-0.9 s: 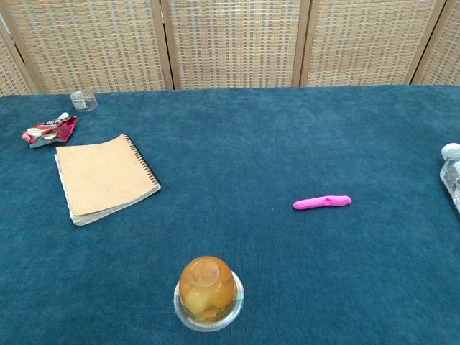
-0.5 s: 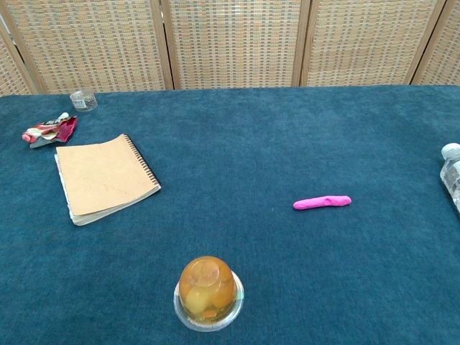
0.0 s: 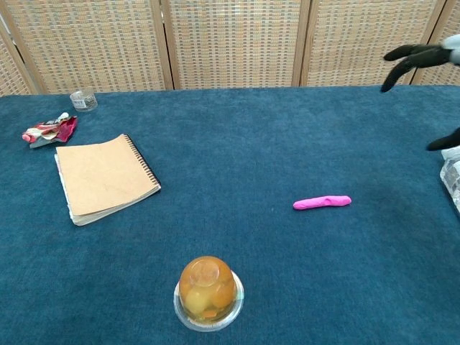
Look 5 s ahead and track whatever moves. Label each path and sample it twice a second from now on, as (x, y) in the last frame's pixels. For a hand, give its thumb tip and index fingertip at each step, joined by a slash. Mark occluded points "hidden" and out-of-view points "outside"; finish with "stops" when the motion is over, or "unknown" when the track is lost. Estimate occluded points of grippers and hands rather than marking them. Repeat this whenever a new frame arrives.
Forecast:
pink modelling clay stick: (322, 202) (322, 202) (322, 202) (322, 202) (322, 202) (322, 202) (322, 201) (313, 191) (273, 158) (206, 122) (195, 127)
right robot hand: (428, 148)/(382, 91) (355, 177)/(329, 145) (324, 196)/(307, 178) (323, 205)/(310, 190) (322, 206)/(312, 194) (321, 207)/(314, 198) (321, 207)/(316, 199) (311, 195)/(306, 189) (272, 161)/(268, 154) (205, 124)/(203, 117) (193, 129)/(193, 121)

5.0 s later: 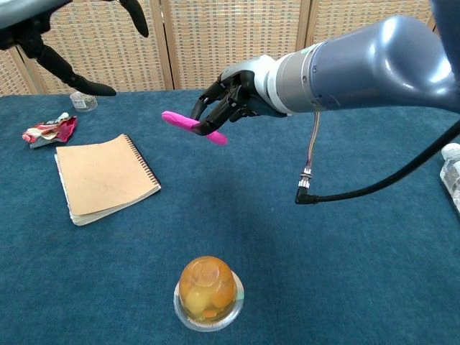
pink modelling clay stick: (195, 127) (206, 132) (210, 134) (212, 137) (214, 137) (216, 137) (218, 139) (221, 139) (223, 139) (223, 135) (215, 125)
left robot hand: (114, 93)/(146, 35) (150, 134)/(177, 89) (172, 134)/(191, 105) (190, 136)/(204, 115) (198, 139)/(210, 121) (201, 143)/(213, 127) (205, 141)/(213, 128) (208, 141)/(214, 130) (209, 139)/(215, 131) (203, 133)/(207, 125) (181, 116)/(184, 109)
right robot hand: (193, 129)/(193, 121) (204, 134)/(204, 126) (209, 135)/(209, 128) (211, 138)/(211, 130) (214, 137)/(214, 130) (216, 138)/(216, 131) (219, 141)/(218, 133) (223, 140)/(221, 133) (227, 139)/(225, 133) (232, 138)/(230, 131) (245, 135)/(241, 132)

